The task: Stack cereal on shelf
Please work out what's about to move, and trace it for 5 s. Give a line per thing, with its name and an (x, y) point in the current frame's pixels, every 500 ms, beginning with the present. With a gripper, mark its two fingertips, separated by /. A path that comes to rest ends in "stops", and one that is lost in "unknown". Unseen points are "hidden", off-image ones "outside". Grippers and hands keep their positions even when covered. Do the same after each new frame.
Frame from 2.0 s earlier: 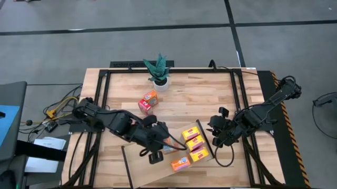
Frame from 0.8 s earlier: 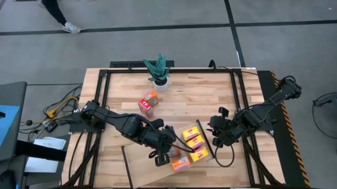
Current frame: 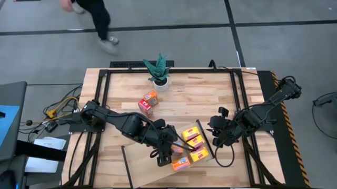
robot's left gripper: (172, 141)/(174, 152) (174, 140)/(176, 152) (166, 129)/(170, 140) (173, 126)/(173, 138) (172, 125)/(173, 135) (168, 130)/(168, 140) (167, 133)/(169, 143) (164, 128)/(166, 138) (162, 128)/(164, 137) (165, 132)/(167, 141) (165, 137)/(167, 146)

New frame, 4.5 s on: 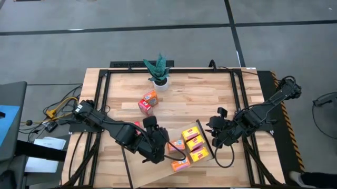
robot's left gripper: (165, 132)/(167, 141) (165, 137)/(167, 146) (162, 128)/(164, 137) (170, 127)/(171, 136) (171, 132)/(171, 142) (171, 135)/(171, 144) (163, 123)/(164, 132) (148, 99)/(150, 111) (152, 87)/(155, 99) (149, 89)/(153, 99) (148, 91)/(152, 101)

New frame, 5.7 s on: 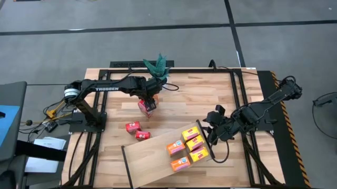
orange cereal box: (151, 100) (152, 99) (153, 100) (157, 112) (162, 132) (167, 139) (170, 142) stops
robot's left gripper: (149, 94)/(152, 100) (149, 95)/(151, 100) (152, 94)/(154, 98) (154, 106)/(156, 112) (159, 122)/(161, 128) (165, 131)/(167, 137) (169, 135)/(170, 141) (169, 134)/(170, 140) (169, 134)/(171, 142) (170, 133)/(172, 143) (155, 130)/(157, 134)

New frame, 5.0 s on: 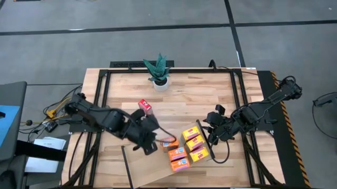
robot's left gripper: (155, 130)/(157, 134) (159, 139)/(160, 139) (164, 141)/(164, 142) (164, 142)/(164, 142) (159, 136)/(159, 137) (148, 110)/(149, 113) (147, 92)/(145, 103) (149, 98)/(145, 108) (147, 101)/(143, 110) (146, 102)/(144, 108) (146, 102)/(145, 107)

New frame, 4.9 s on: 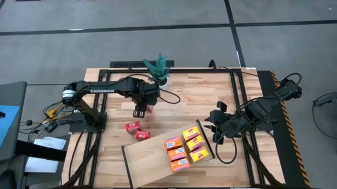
red cereal box: (146, 106) (147, 122) (152, 152) (153, 166) (153, 168) (153, 170) (152, 169) (153, 169) (155, 169) (154, 164) (152, 164)
robot's left gripper: (146, 101)/(145, 107) (145, 115)/(145, 121) (147, 142)/(148, 149) (147, 155)/(148, 162) (151, 159)/(153, 166) (150, 159)/(152, 166) (151, 158)/(153, 165) (150, 159)/(152, 166) (153, 159)/(155, 166) (152, 155)/(153, 160) (151, 156)/(152, 161)

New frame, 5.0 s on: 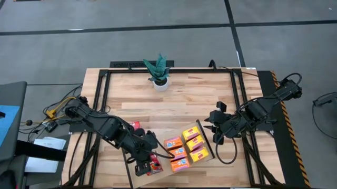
robot's left gripper: (151, 156)/(152, 161) (153, 155)/(155, 164) (153, 159)/(155, 168) (149, 163)/(151, 171) (143, 148)/(145, 156) (147, 149)/(148, 152) (150, 157)/(150, 157) (153, 161)/(153, 161) (152, 160)/(152, 160) (152, 158)/(152, 158) (154, 157)/(154, 157)

